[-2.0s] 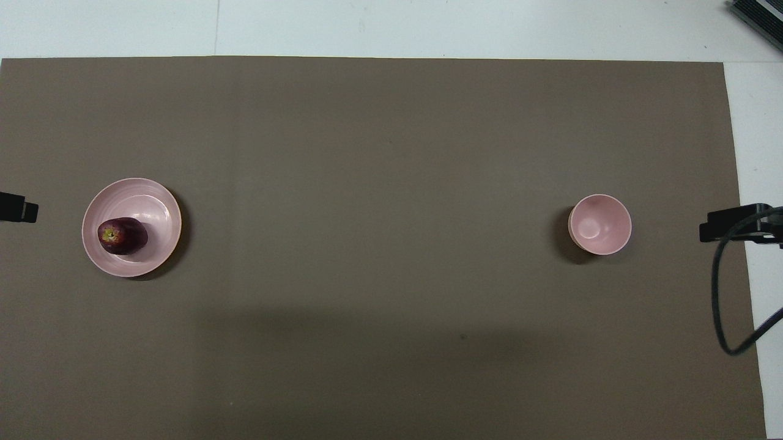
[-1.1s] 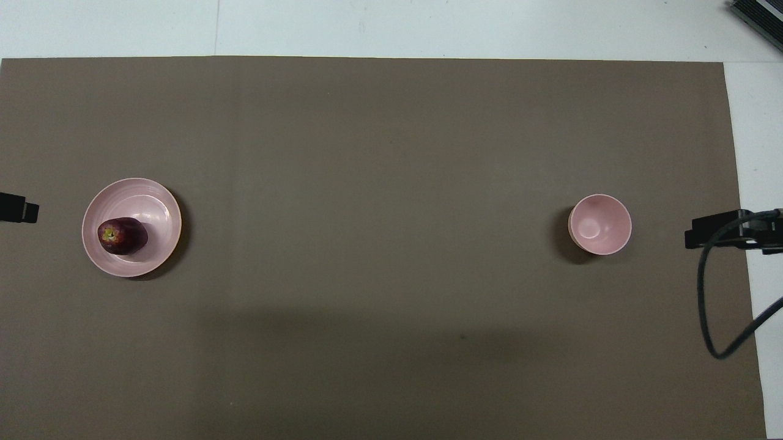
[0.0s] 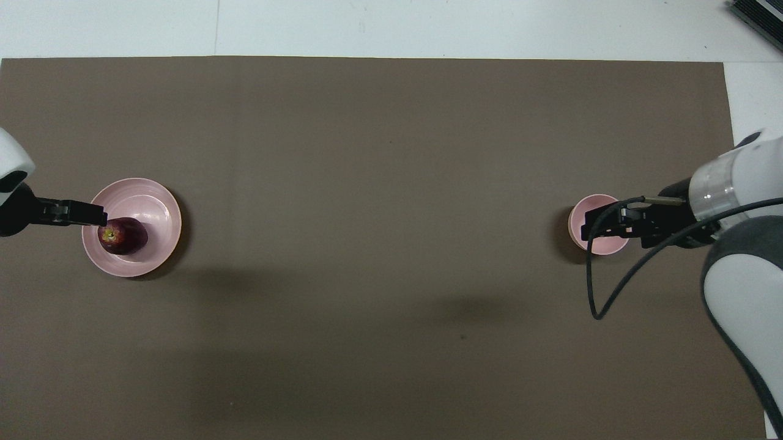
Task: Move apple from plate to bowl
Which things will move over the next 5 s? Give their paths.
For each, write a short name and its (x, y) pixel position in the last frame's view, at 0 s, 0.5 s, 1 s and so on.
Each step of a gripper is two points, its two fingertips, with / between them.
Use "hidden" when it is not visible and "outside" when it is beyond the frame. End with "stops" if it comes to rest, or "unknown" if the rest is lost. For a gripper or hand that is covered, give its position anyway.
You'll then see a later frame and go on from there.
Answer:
dark red apple: (122, 236) (122, 236) (122, 236) (122, 233) (142, 227) (213, 216) (290, 220) (314, 227) (335, 232) (345, 232) (346, 232)
robot's left gripper: (96, 217)/(38, 216) (123, 226)/(73, 228) (131, 234)/(87, 234) (121, 234)/(89, 232) (142, 227)/(110, 225) (215, 214)/(189, 215) (293, 217)/(270, 220) (320, 225)/(296, 228) (338, 228)/(314, 231) (349, 229)/(324, 232) (349, 229)/(325, 232)
robot's right gripper: (644, 241)/(588, 233) (559, 243)/(511, 234) (507, 253)/(464, 239) (489, 263)/(448, 246) (465, 257)/(437, 233) (420, 258)/(398, 219) (359, 281)/(338, 230) (361, 267)/(350, 212) (357, 262)/(349, 208) (348, 256)/(342, 211) (348, 255)/(342, 211)

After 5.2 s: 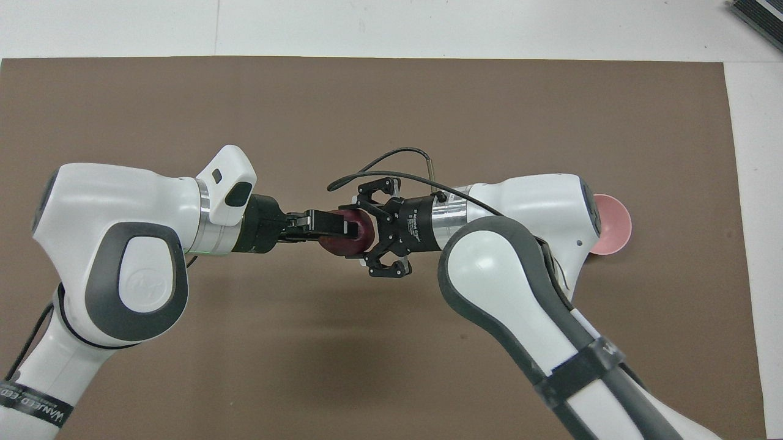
dark red apple: (346, 232) (369, 217) (417, 229) (526, 232) (585, 229) (602, 222) stops
robot's left gripper: (350, 228)/(323, 233) (352, 226)/(316, 233) (334, 228)/(295, 229) (276, 241)/(232, 233) (224, 223)/(175, 214) (131, 173)/(67, 165) (59, 181)/outside (61, 198)/outside (59, 202)/outside (53, 210)/outside (45, 211)/outside
robot's right gripper: (349, 253)/(343, 210) (371, 236)/(365, 195) (427, 244)/(408, 209) (541, 235)/(510, 217) (623, 222)/(588, 214) (617, 219)/(584, 212) (614, 219)/(582, 212) (617, 221)/(581, 213) (630, 213)/(586, 204) (689, 194)/(634, 186) (701, 228)/(638, 218)

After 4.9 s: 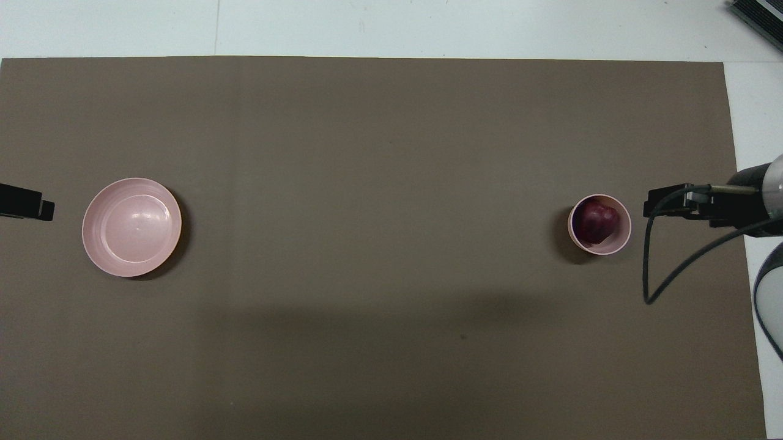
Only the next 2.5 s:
robot's left gripper: (45, 211)/outside (45, 211)/outside (45, 220)/outside (37, 220)/outside (31, 222)/outside (28, 225)/outside
robot's right gripper: (711, 219)/(648, 210) (736, 238)/(666, 231) (780, 249)/(707, 244) (782, 249)/(707, 247) stops

